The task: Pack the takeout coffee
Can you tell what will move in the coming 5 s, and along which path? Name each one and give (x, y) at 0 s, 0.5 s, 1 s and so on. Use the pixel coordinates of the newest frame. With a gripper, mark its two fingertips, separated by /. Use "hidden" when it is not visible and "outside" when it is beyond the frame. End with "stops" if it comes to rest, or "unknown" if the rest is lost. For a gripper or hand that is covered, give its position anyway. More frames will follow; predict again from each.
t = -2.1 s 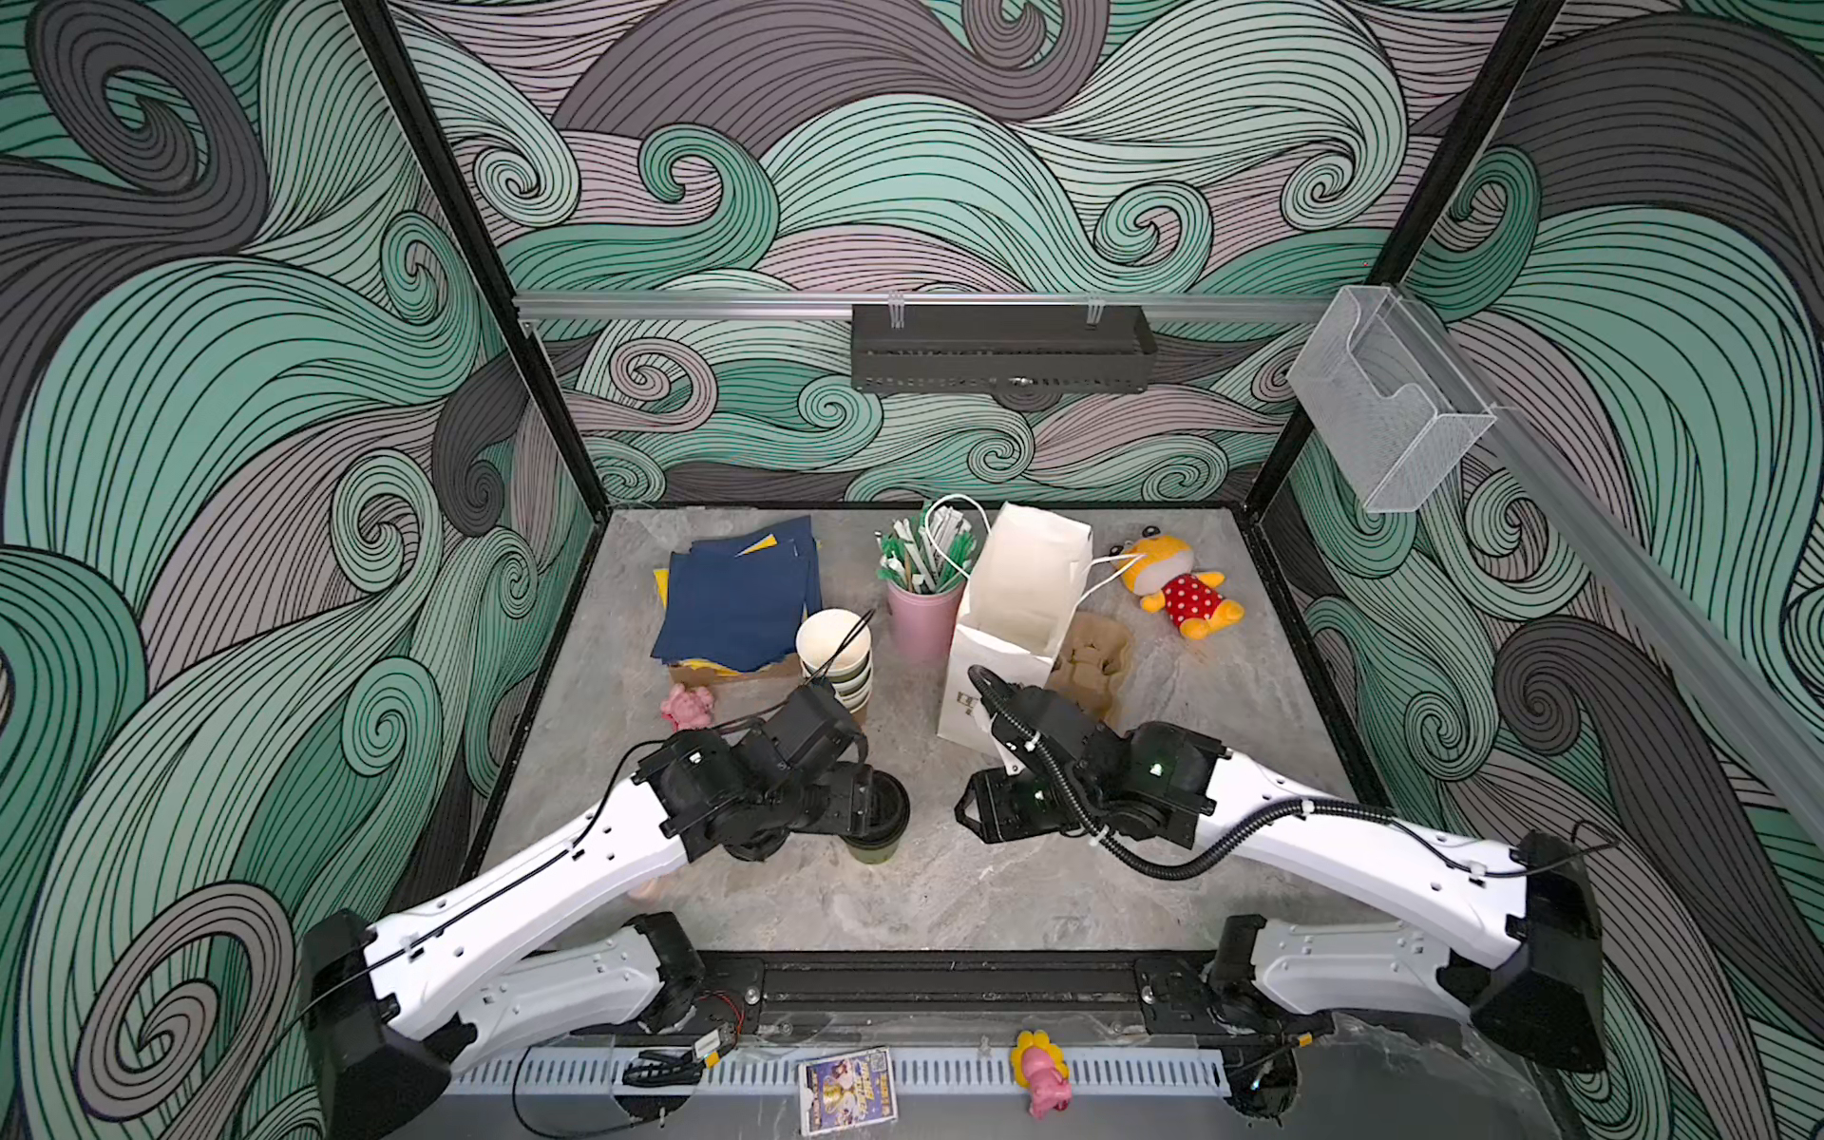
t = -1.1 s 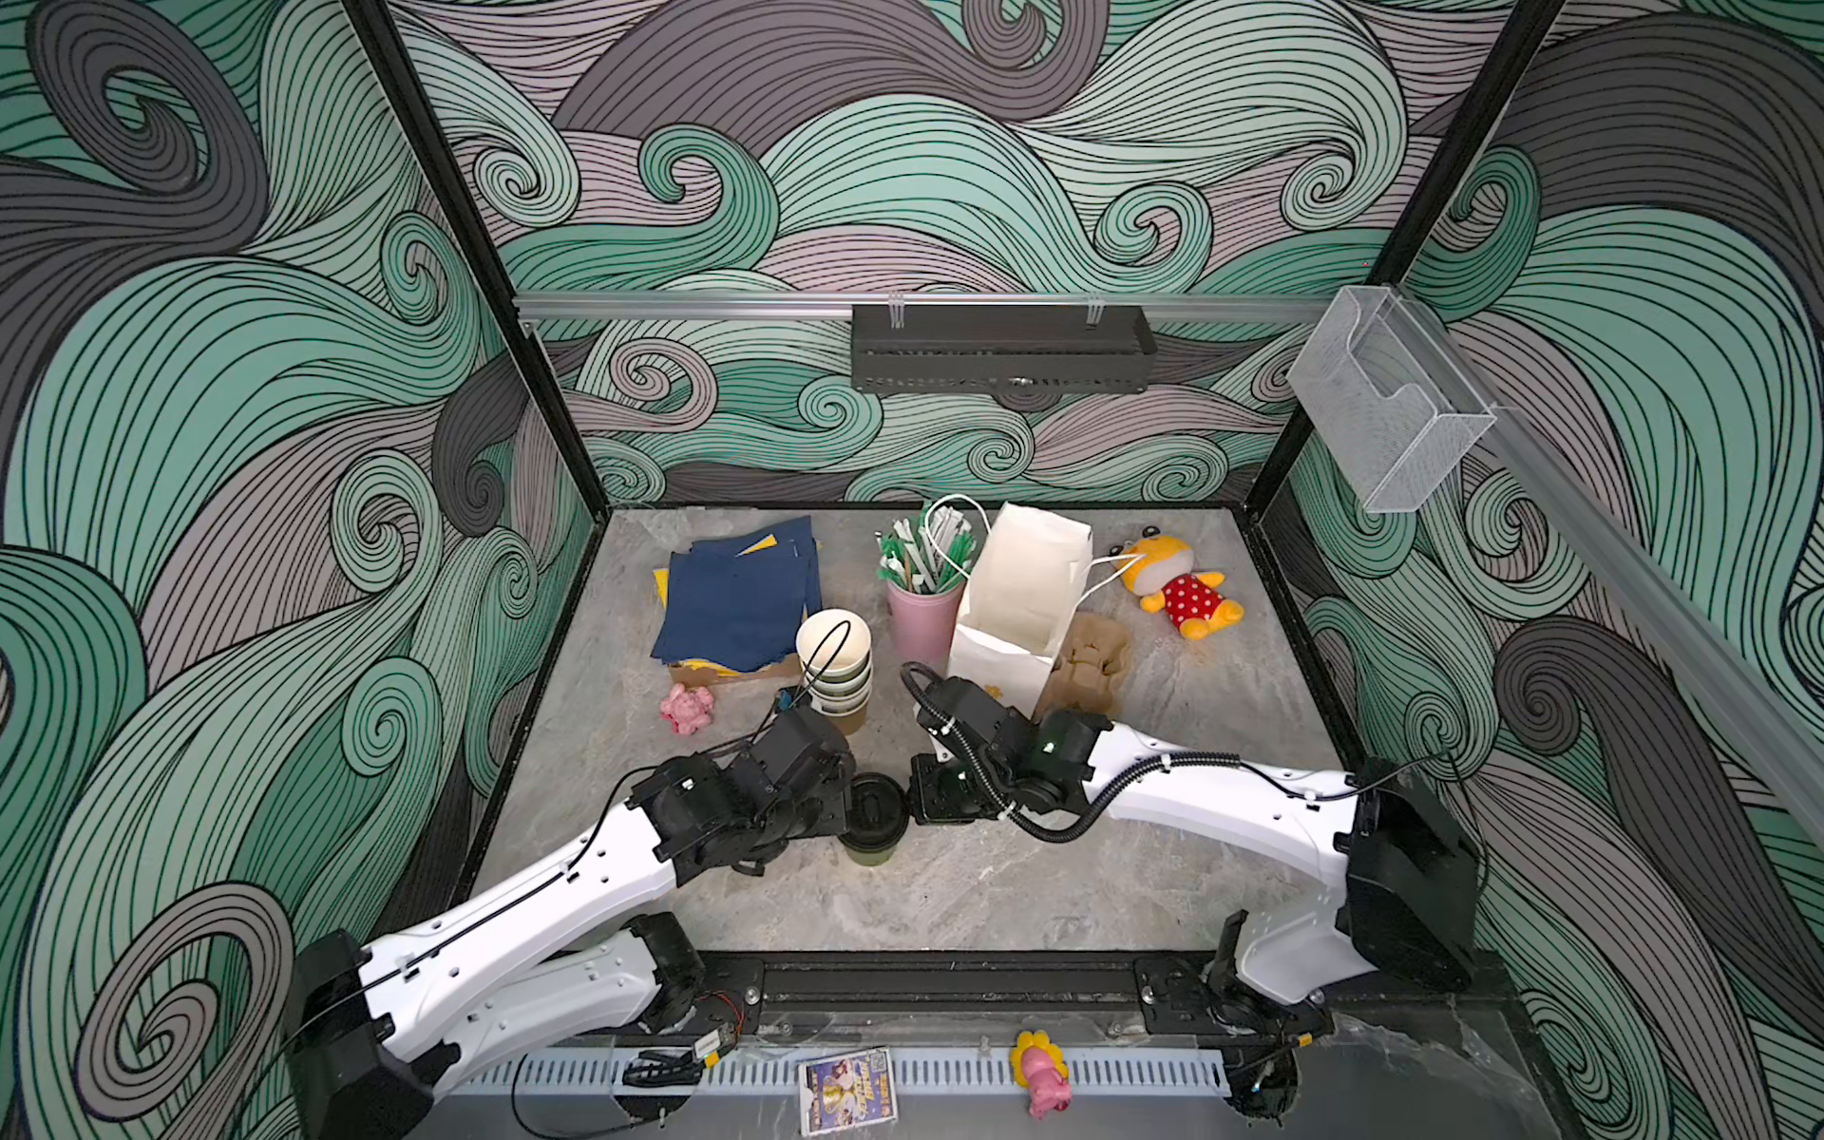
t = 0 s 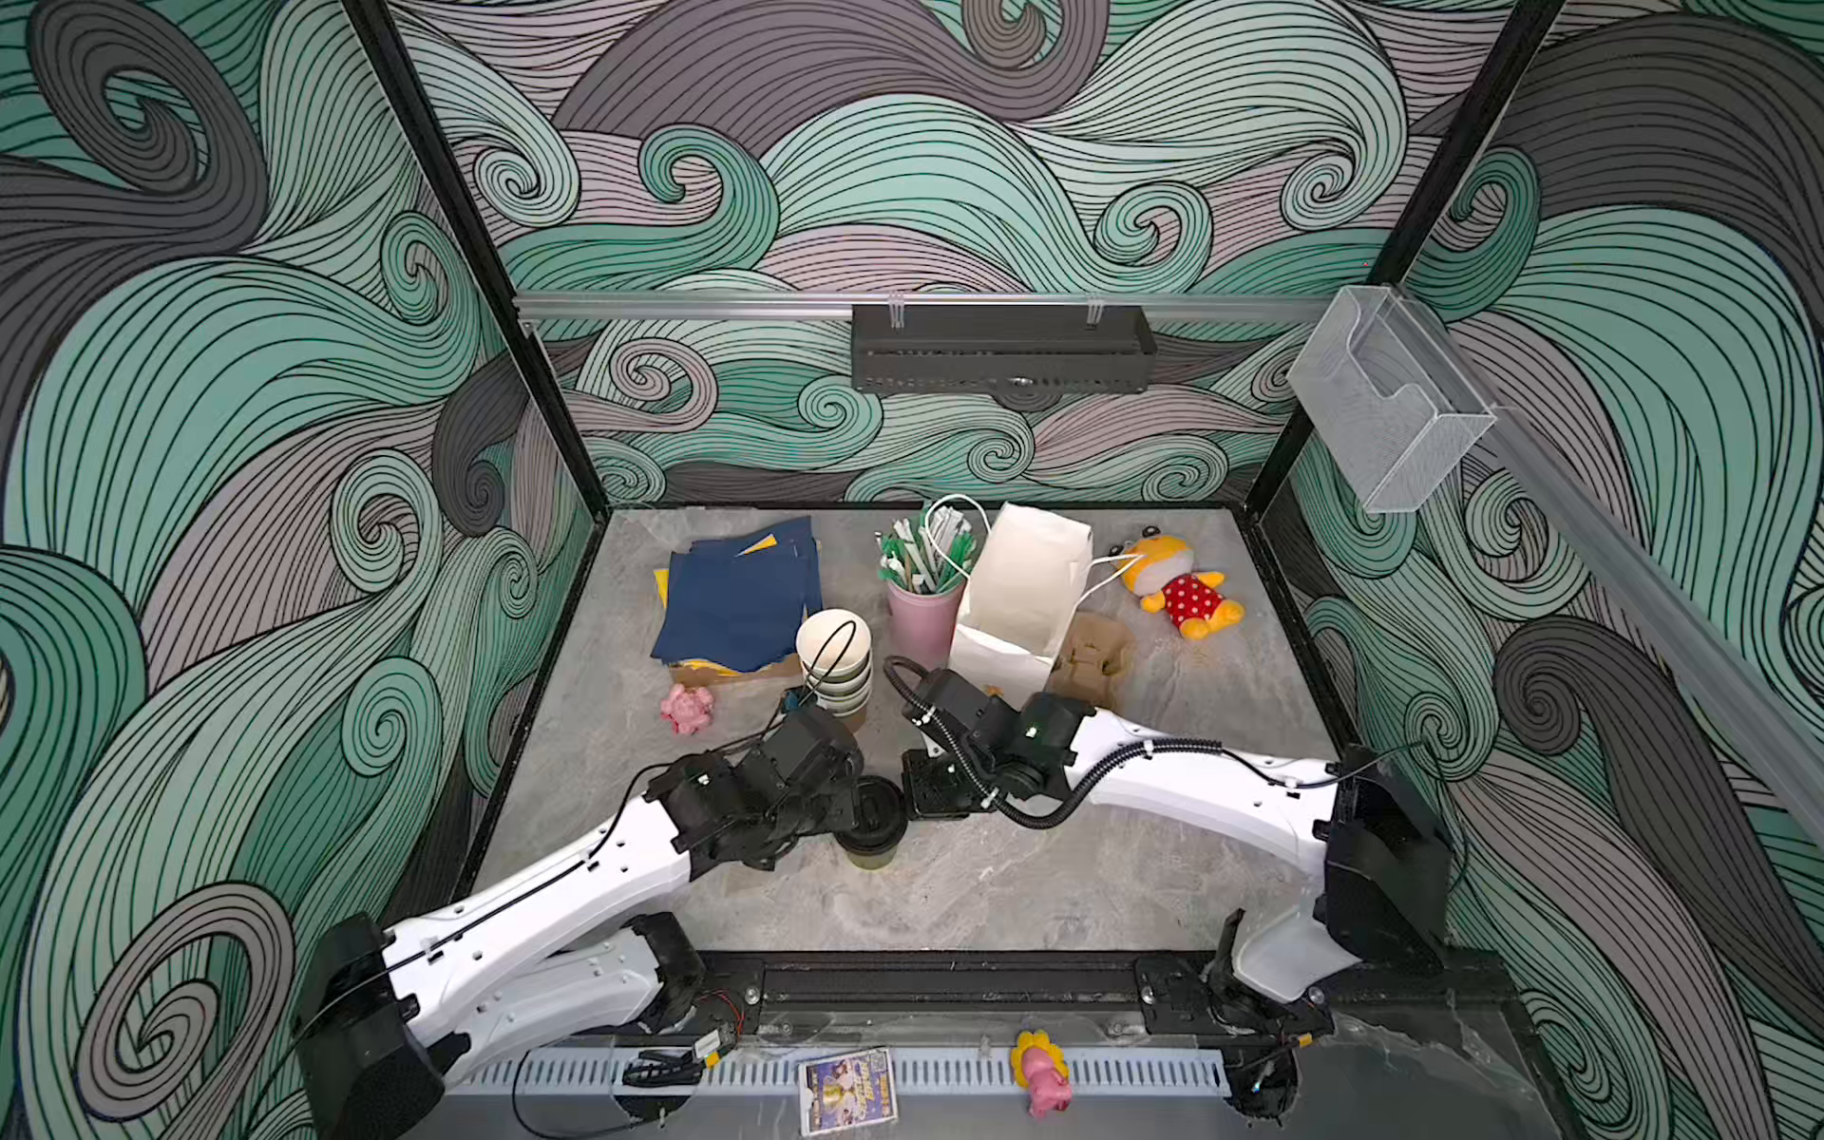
left gripper: (861, 795)/(855, 824) (852, 787)/(845, 817) (832, 798)/(824, 825) (826, 845)/(818, 862) (850, 849)/(841, 866) (851, 844)/(842, 861) (848, 835)/(839, 852) (850, 833)/(842, 850) (850, 820)/(842, 838) (844, 795)/(838, 818) (826, 730)/(821, 775)

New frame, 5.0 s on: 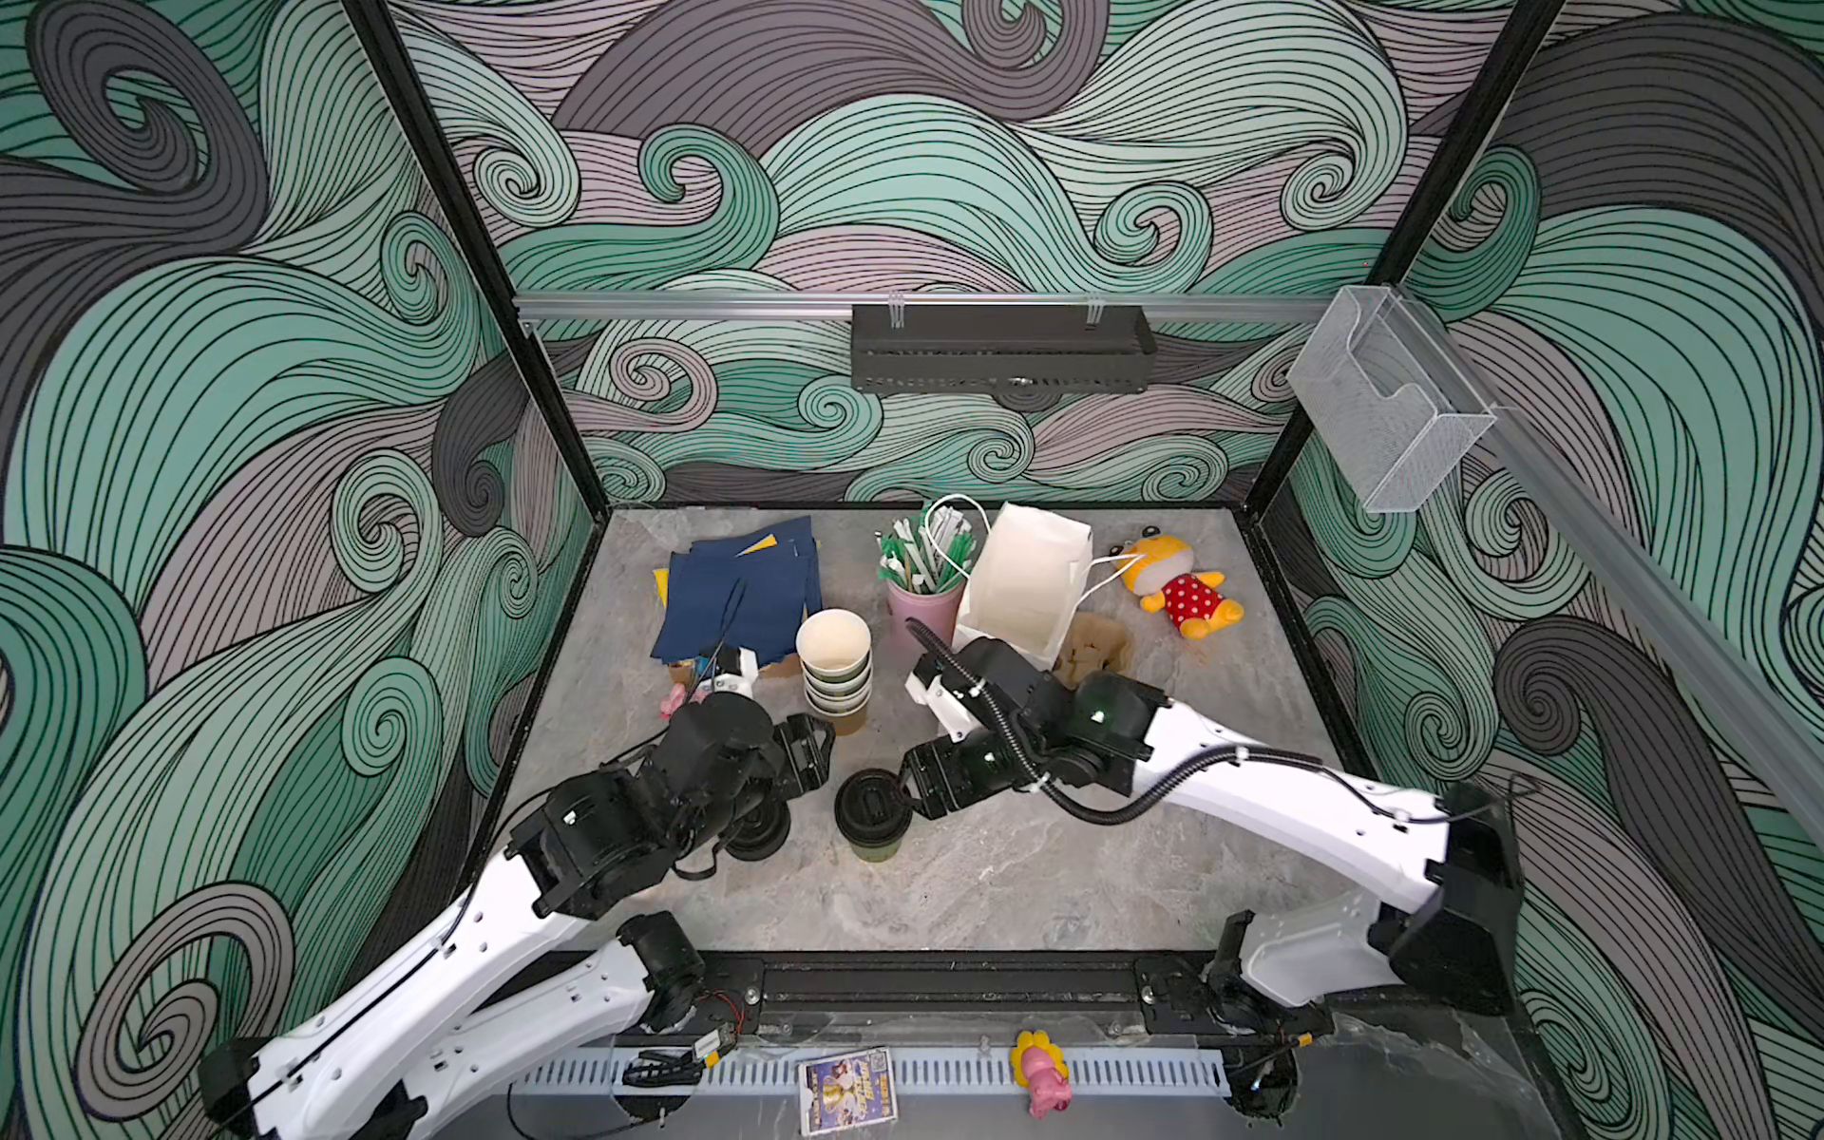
green paper cup: (832, 650) (832, 650) (833, 649) (836, 646) (836, 628) (889, 690) (980, 818) (1000, 841) stops
left gripper: (826, 730)/(821, 775) (819, 658)/(814, 700) (807, 623)/(800, 654) (819, 625)/(807, 648) (817, 608)/(802, 630) (866, 670)/(851, 690) (955, 793)/(940, 813) (997, 821)/(975, 843) (968, 773)/(946, 819) (822, 745)/(787, 784) (781, 765)/(739, 796)
right gripper: (901, 778)/(918, 815) (952, 788)/(989, 826) (986, 795)/(1026, 838) (989, 793)/(1029, 838) (996, 789)/(1036, 838) (1038, 793)/(1076, 845) (1104, 798)/(1141, 857) (1168, 788)/(1200, 850) (1138, 791)/(1178, 854) (1027, 790)/(1077, 840) (1003, 793)/(1054, 840)

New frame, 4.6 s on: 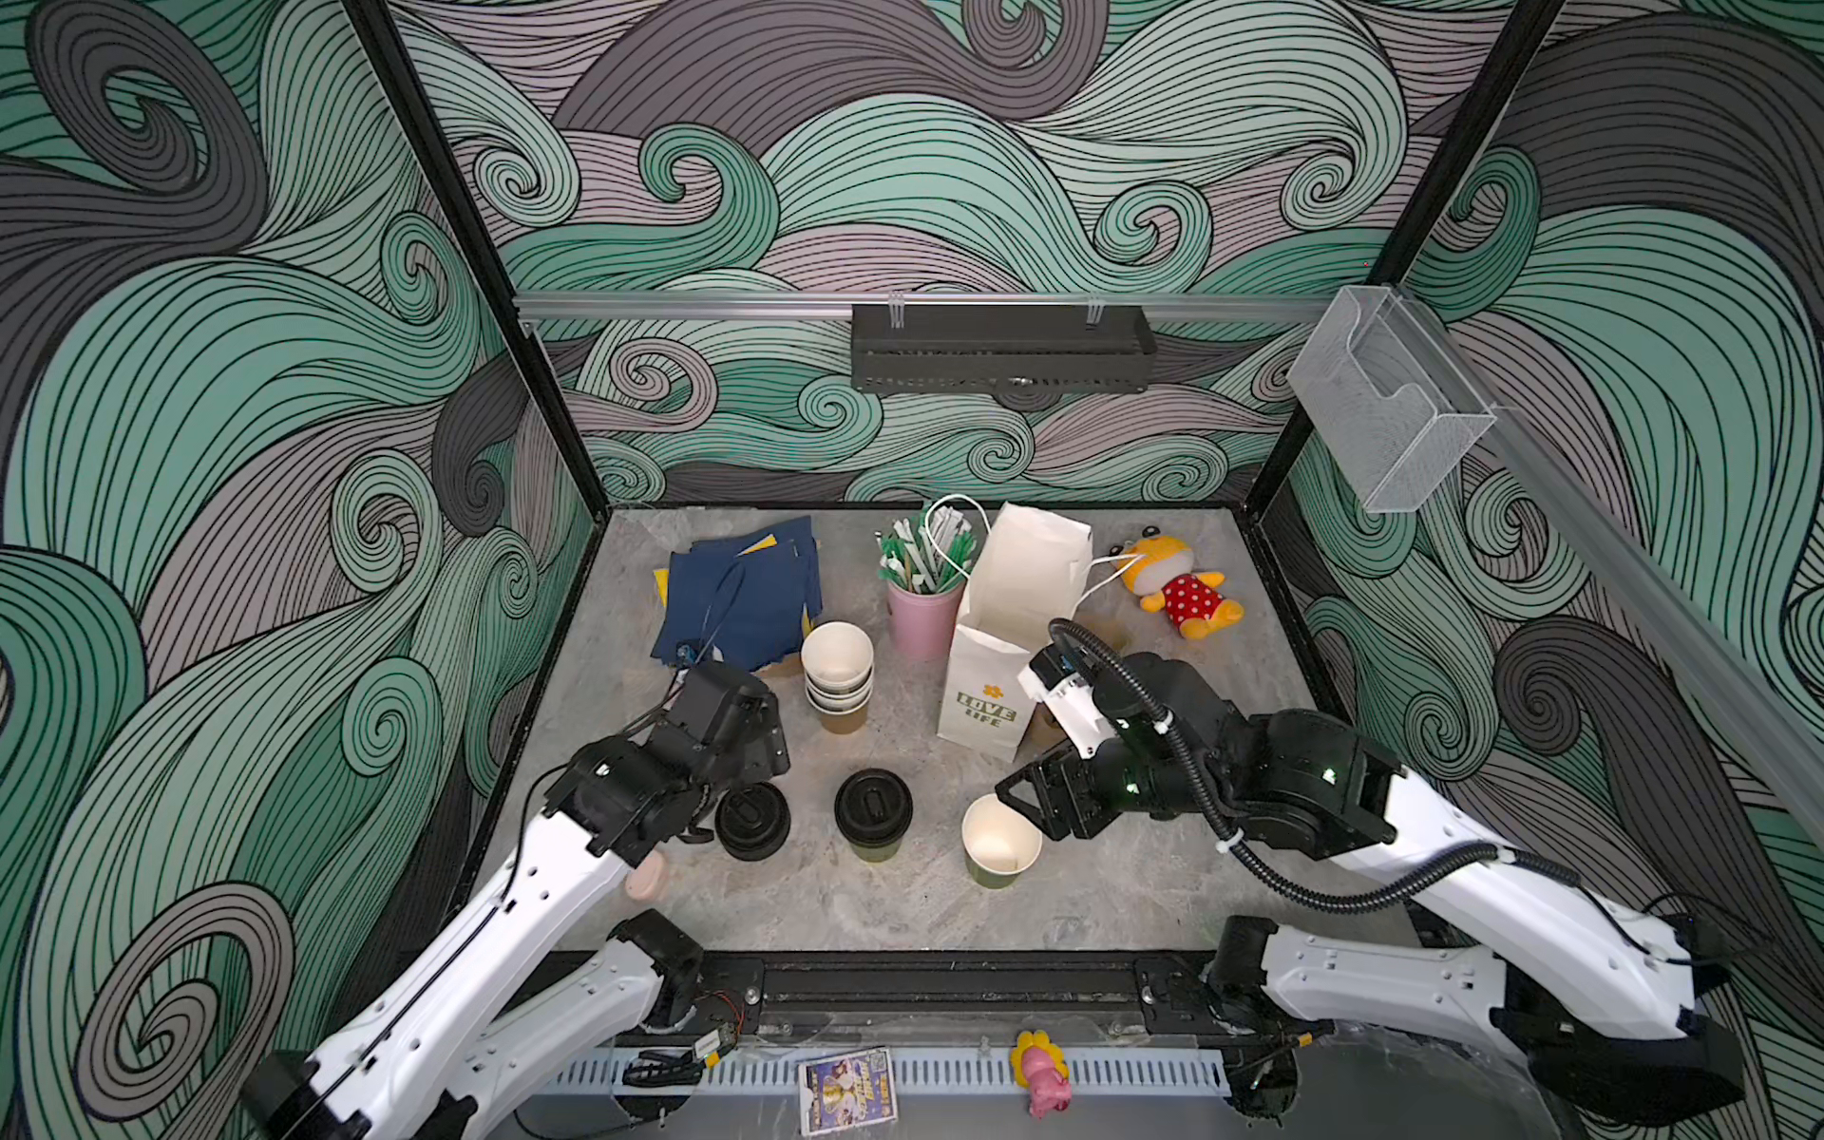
left gripper: (781, 747)/(741, 778) (781, 769)/(738, 801) (781, 792)/(736, 823) (781, 799)/(735, 830) (779, 795)/(732, 829) (790, 781)/(743, 820) (828, 767)/(784, 811) (978, 797)/(932, 842) (1021, 807)/(970, 852) (1032, 811)/(979, 854) (1035, 812)/(980, 855)
right gripper: (998, 789)/(1049, 835) (1004, 794)/(1055, 841) (1010, 800)/(1061, 848) (1013, 801)/(1065, 850) (1016, 801)/(1071, 853) (1032, 797)/(1086, 852) (1070, 786)/(1114, 845) (1156, 799)/(1203, 868) (1183, 807)/(1232, 878) (1195, 811)/(1243, 883) (1196, 812)/(1245, 883)

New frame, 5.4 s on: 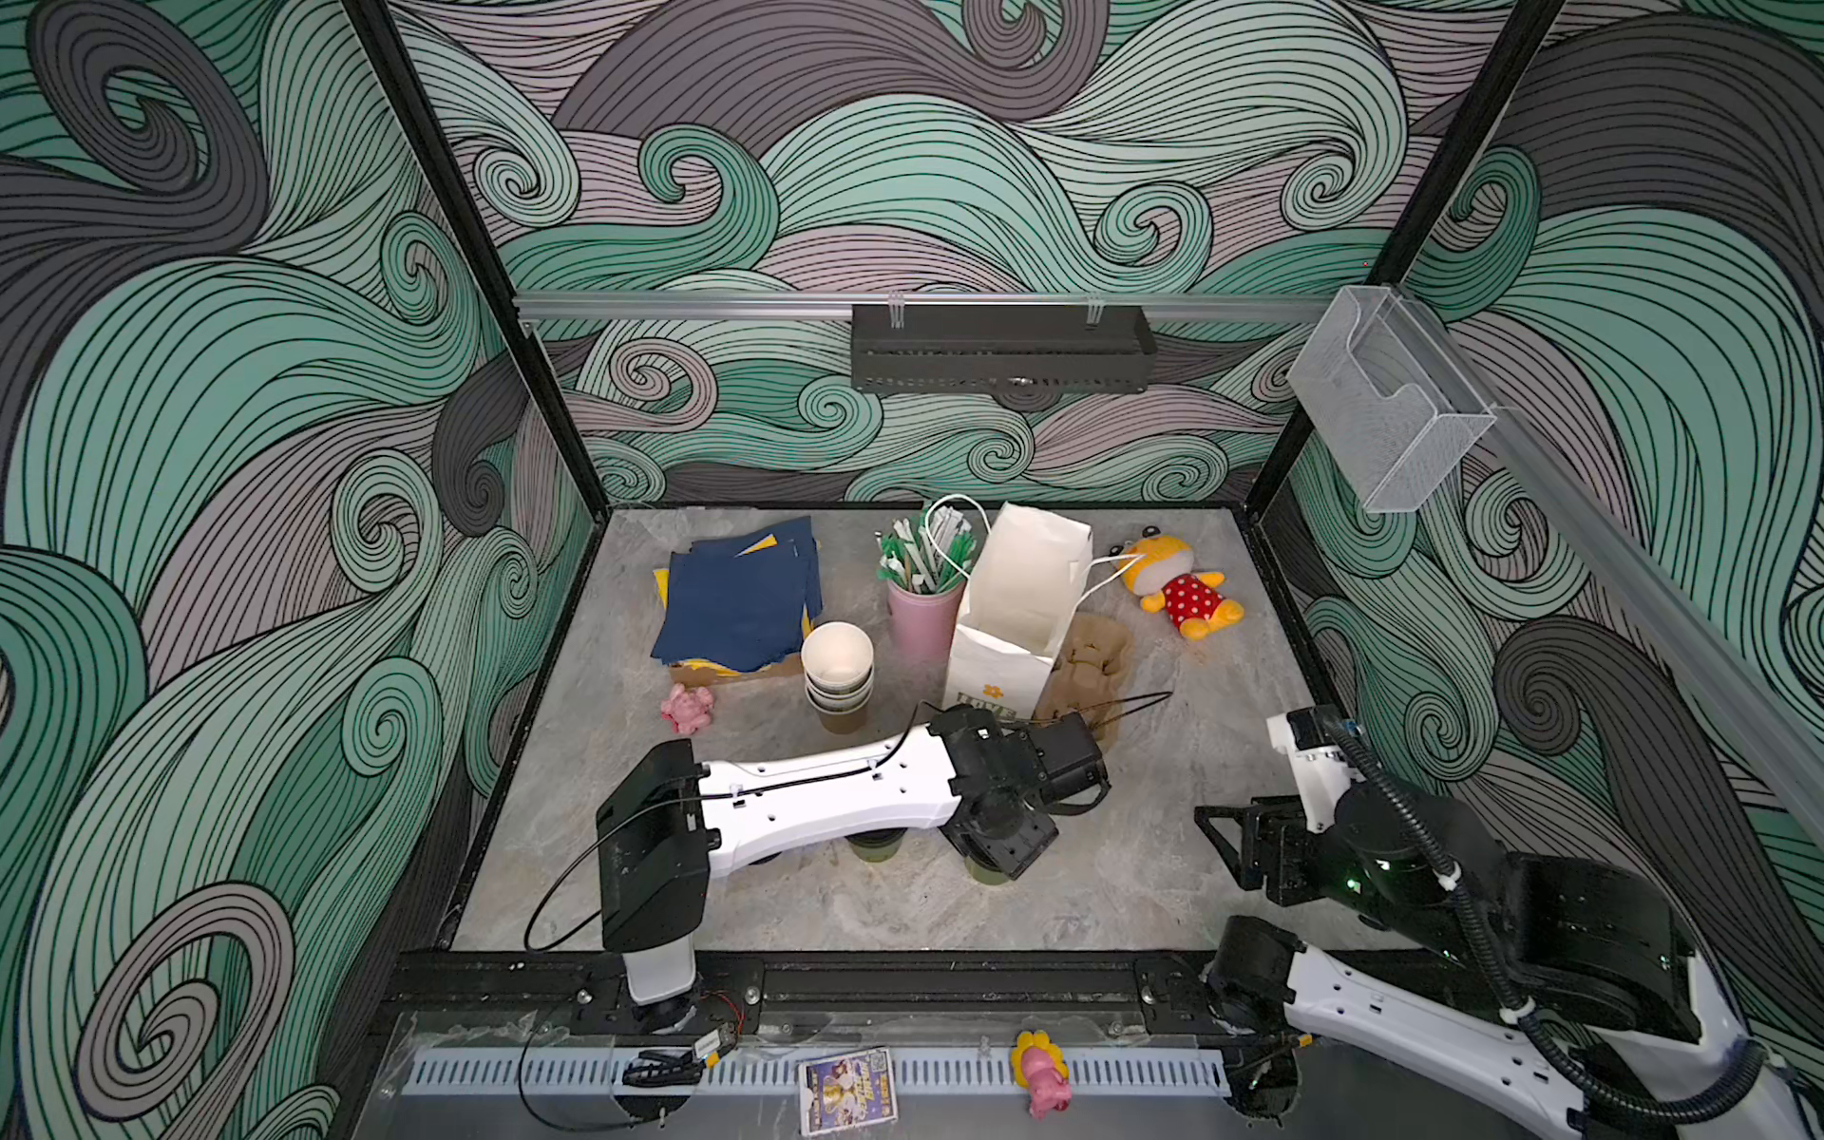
left gripper: (1035, 812)/(980, 855) (1032, 810)/(978, 853) (1032, 809)/(975, 850) (1032, 807)/(972, 849) (1032, 808)/(974, 852) (1028, 811)/(984, 858) (1007, 805)/(986, 846) (980, 812)/(972, 841) stops
right gripper: (1194, 812)/(1245, 883) (1161, 831)/(1203, 893) (1100, 842)/(1135, 888) (1045, 825)/(1084, 860) (1043, 830)/(1077, 858) (1042, 831)/(1072, 859) (1038, 822)/(1062, 853) (1032, 809)/(1049, 844) (1027, 805)/(1044, 839) (1028, 804)/(1045, 838) (1037, 822)/(1064, 850)

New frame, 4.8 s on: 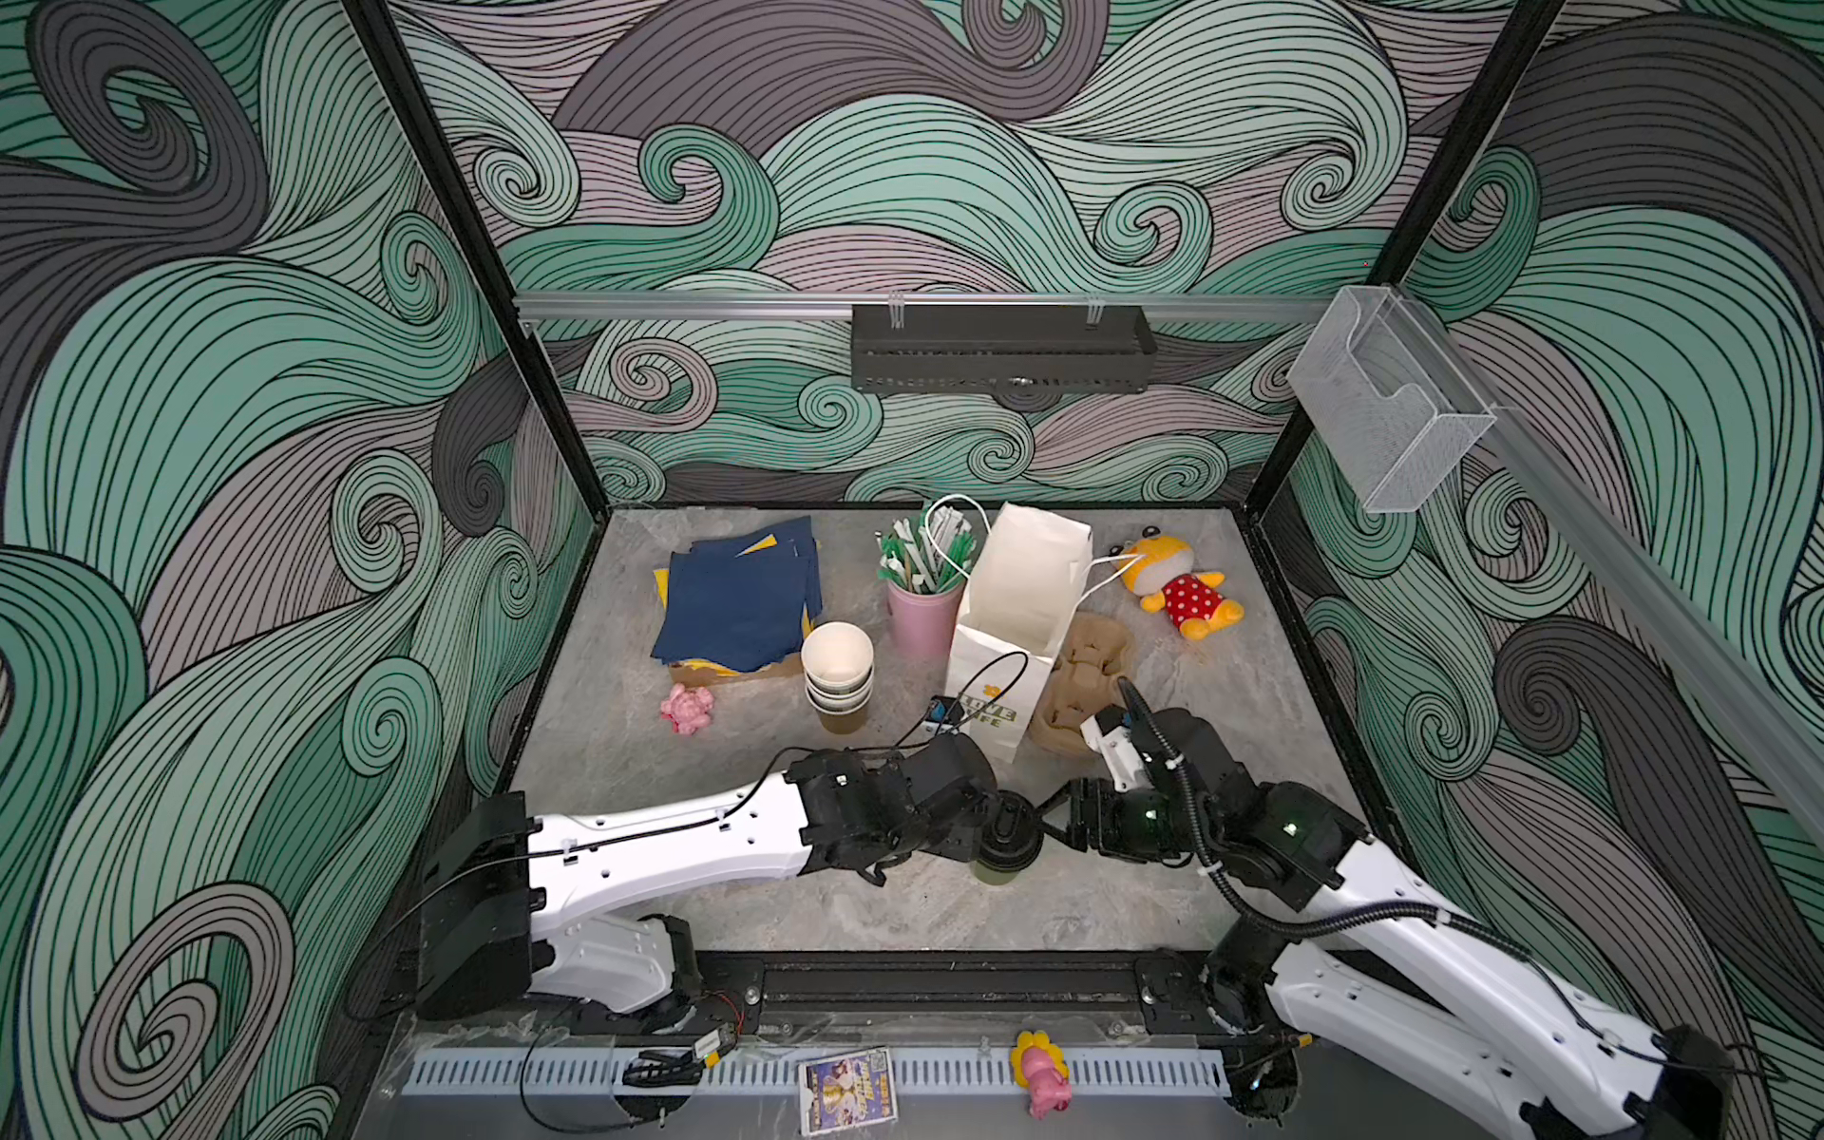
right gripper: (1037, 812)/(1069, 844) (1036, 835)/(1056, 860) (1033, 849)/(1047, 869) (1028, 849)/(1042, 869) (1035, 827)/(1051, 847) (1037, 807)/(1052, 827) (1035, 804)/(1049, 824) (1046, 819)/(1062, 838) (1049, 839)/(1064, 856) (1038, 845)/(1053, 862) (1037, 845)/(1052, 864)

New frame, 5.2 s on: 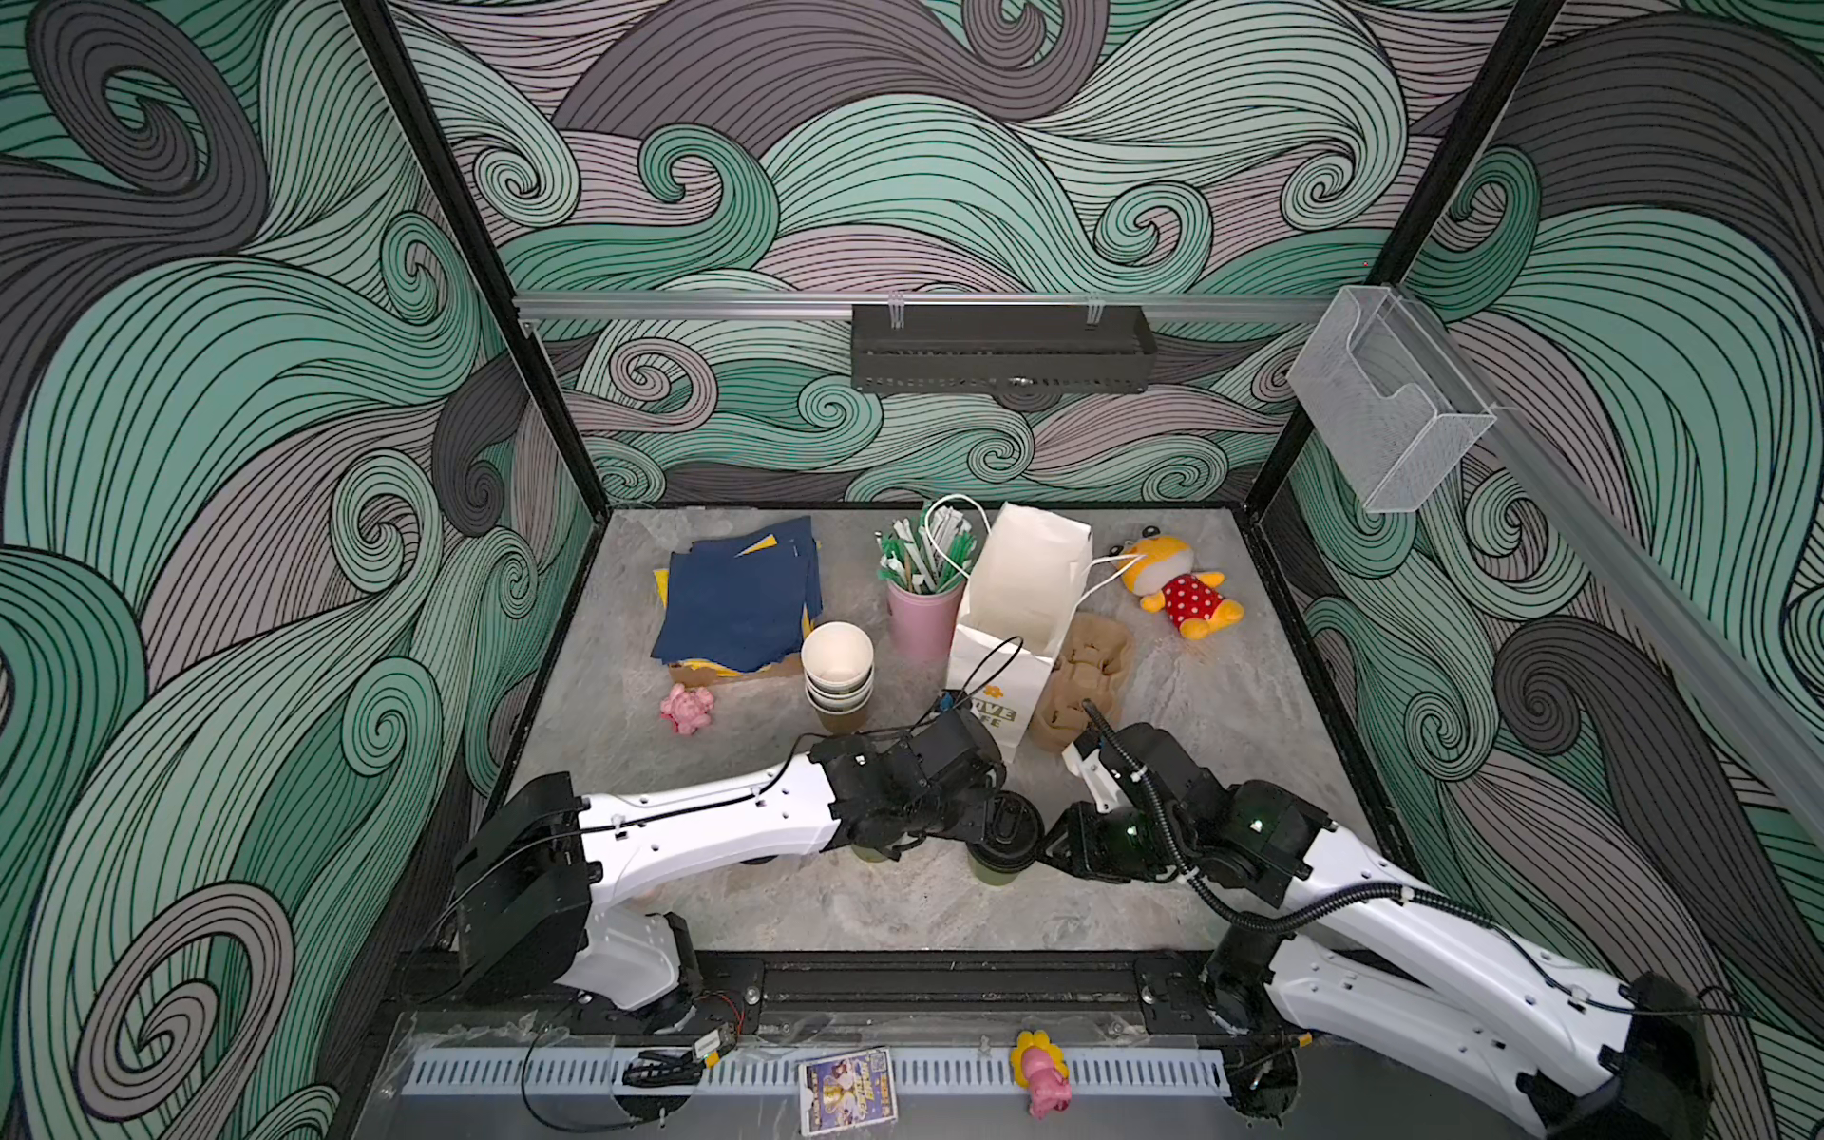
brown pulp cup carrier: (1083, 684) (1083, 684) (1083, 684) (1083, 684) (1083, 684) (1083, 684) (1083, 684) (1087, 688) (1112, 708) (1126, 720) (1126, 721)
left gripper: (995, 804)/(983, 832) (946, 775)/(935, 816) (897, 747)/(886, 799) (876, 715)/(866, 775) (872, 681)/(864, 747) (901, 633)/(896, 692) (942, 560)/(936, 606) (952, 536)/(946, 577) stops
right gripper: (1037, 844)/(1052, 864) (1059, 832)/(1080, 861) (1080, 820)/(1109, 859) (1097, 792)/(1126, 830) (1112, 753)/(1135, 783) (1115, 708)/(1136, 731) (1114, 689)/(1135, 713) (1111, 697)/(1130, 717) (1133, 690)/(1150, 707) (1126, 683)/(1144, 698) (1106, 681)/(1126, 695)

